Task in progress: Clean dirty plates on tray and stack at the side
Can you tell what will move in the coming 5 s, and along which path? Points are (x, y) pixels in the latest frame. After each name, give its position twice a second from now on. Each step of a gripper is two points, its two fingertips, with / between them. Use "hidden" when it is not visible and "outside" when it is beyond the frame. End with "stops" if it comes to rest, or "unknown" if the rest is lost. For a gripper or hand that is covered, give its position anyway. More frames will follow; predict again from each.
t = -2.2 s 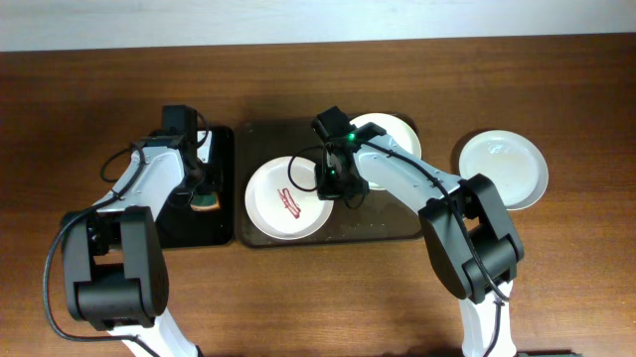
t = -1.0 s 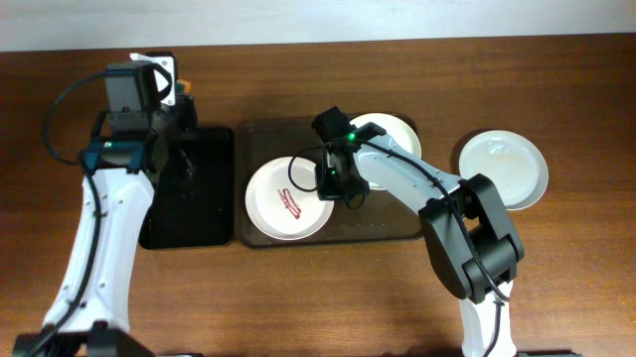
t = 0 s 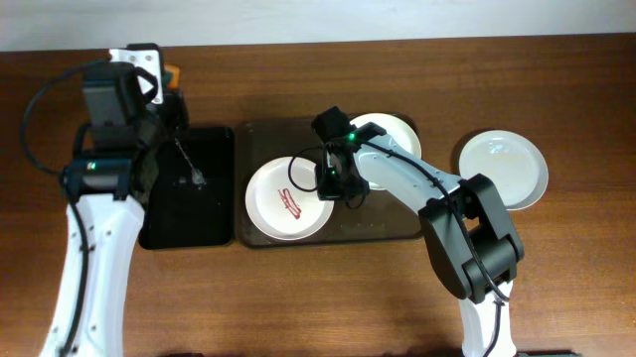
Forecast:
orange and green sponge: (168, 79) (185, 142) (211, 190) (266, 183) (283, 194) (288, 202) (290, 210) (297, 214) (306, 217) (296, 212) (276, 201)
small black water tray: (189, 187) (189, 187) (189, 187) (189, 187) (189, 187) (189, 187) (189, 187) (189, 187) (188, 187) (179, 189) (165, 191)
robot's left gripper: (158, 91)/(158, 91) (189, 162)/(189, 162) (201, 177)/(201, 177) (264, 173)/(264, 173) (290, 185)/(290, 185) (279, 197)/(279, 197) (291, 202)/(291, 202) (295, 208)/(295, 208) (306, 211)/(306, 211) (294, 207)/(294, 207) (271, 196)/(271, 196)

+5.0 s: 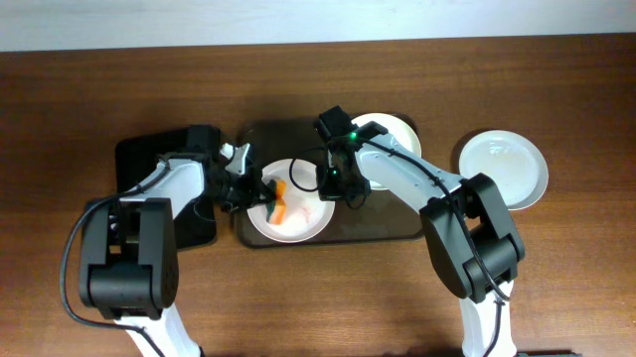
orange and green sponge: (276, 201) (301, 212) (308, 212) (316, 214) (305, 204) (275, 185) (252, 190) (208, 193) (192, 198) (182, 201) (172, 204)
pale pink plate: (291, 200) (291, 200) (291, 200) (292, 200) (292, 200) (292, 200) (296, 199) (316, 188) (338, 162) (329, 146) (320, 131)
robot's left gripper: (271, 196)/(271, 196) (299, 202)/(299, 202) (305, 202)/(305, 202) (313, 201)/(313, 201) (294, 195)/(294, 195) (271, 178)/(271, 178) (253, 177)/(253, 177) (198, 184)/(198, 184) (185, 187)/(185, 187) (184, 187)/(184, 187) (164, 189)/(164, 189)
robot's right gripper: (334, 198)/(334, 198) (334, 198)/(334, 198) (334, 198)/(335, 198) (335, 199)/(335, 199) (335, 199)/(335, 199) (335, 199)/(335, 199) (336, 200)/(336, 200) (357, 176)/(358, 176) (379, 148)/(379, 148) (353, 124)/(353, 123) (365, 122)/(365, 122)

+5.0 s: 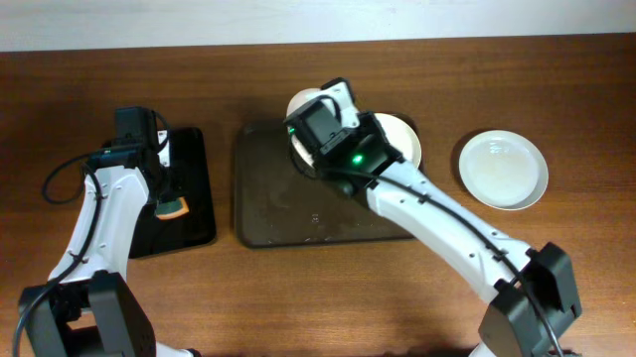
orange and green sponge: (172, 204) (175, 199) (180, 203) (181, 205) (181, 206) (181, 206) (189, 198) (199, 184) (213, 182) (213, 190) (212, 191)
pale pink plate: (320, 131) (378, 120) (466, 116) (500, 134) (511, 155) (504, 170) stops
small black water tray: (165, 191) (165, 191) (165, 191) (165, 191) (165, 191) (165, 191) (165, 191) (167, 190) (184, 183) stops
robot's left gripper: (164, 189)/(164, 189) (165, 189)/(165, 189) (174, 187)/(174, 187) (175, 190)/(175, 190) (175, 193)/(175, 193) (175, 193)/(175, 193) (186, 184)/(186, 184) (195, 170)/(198, 169) (214, 157)/(221, 156) (202, 179)/(215, 179) (195, 168)/(222, 167)
robot's right gripper: (365, 122)/(365, 122) (418, 125)/(418, 125) (502, 135)/(502, 135) (555, 166)/(556, 166) (544, 173)/(556, 186) (512, 162)/(543, 192) (467, 158)/(502, 177) (454, 159)/(488, 175) (454, 161)/(489, 176) (440, 164)/(476, 176) (433, 165)/(470, 175)

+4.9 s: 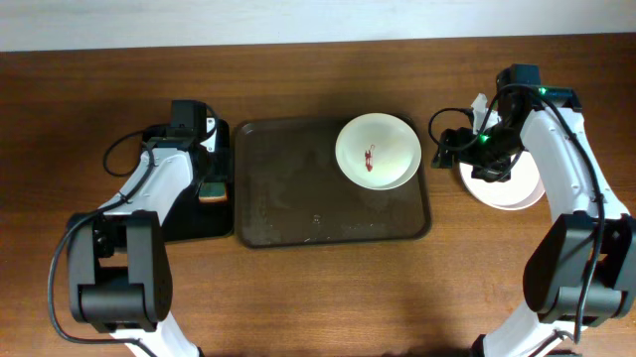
pale green plate: (379, 152) (379, 152) (379, 152) (379, 152) (379, 152) (371, 157) (358, 166) (345, 175) (337, 179) (332, 181) (330, 181)
robot's left gripper: (192, 168)/(223, 167) (208, 174)/(212, 174) (197, 189)/(216, 188) (193, 190)/(219, 189) (179, 168)/(221, 166) (180, 169)/(221, 167) (179, 169)/(221, 167) (180, 169)/(221, 168) (181, 166)/(220, 164) (190, 182)/(222, 181) (193, 179)/(221, 178)
robot's right gripper: (433, 165)/(470, 175) (433, 166)/(470, 175) (433, 166)/(470, 175) (429, 163)/(469, 174) (402, 154)/(437, 158) (393, 166)/(420, 175) (393, 179)/(416, 190) (393, 189)/(393, 189) (371, 194)/(371, 194) stops

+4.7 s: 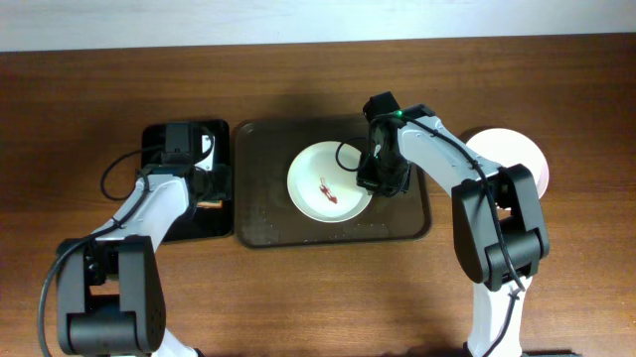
orange and green sponge: (209, 194) (209, 195) (210, 195) (208, 170) (190, 113) (174, 88) (170, 85) (169, 84) (179, 104) (198, 160) (221, 182)
robot's left gripper: (192, 183)/(222, 182) (195, 182)/(221, 181) (208, 182)/(208, 182) (200, 164)/(200, 164) (180, 112)/(180, 112) (162, 93)/(162, 93) (160, 91)/(160, 91) (160, 90)/(160, 90) (158, 96)/(158, 96) (197, 175)/(197, 175) (200, 187)/(200, 187)

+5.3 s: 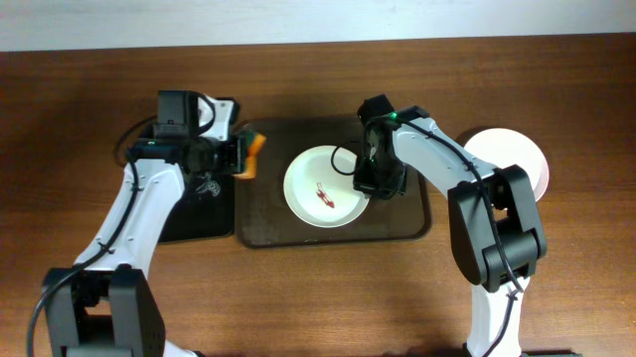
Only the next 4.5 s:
orange and green sponge: (249, 156) (319, 164) (327, 183) (329, 192) (322, 186) (315, 180) (274, 184) (233, 187) (201, 190) (203, 194)
robot's left gripper: (243, 150)/(243, 150) (318, 160)/(318, 160) (339, 189)/(339, 189) (316, 180)/(316, 180) (321, 167)/(321, 167) (314, 172)/(314, 172) (244, 145)/(244, 145) (177, 171)/(177, 171) (192, 176)/(201, 176) (184, 188)/(210, 187)

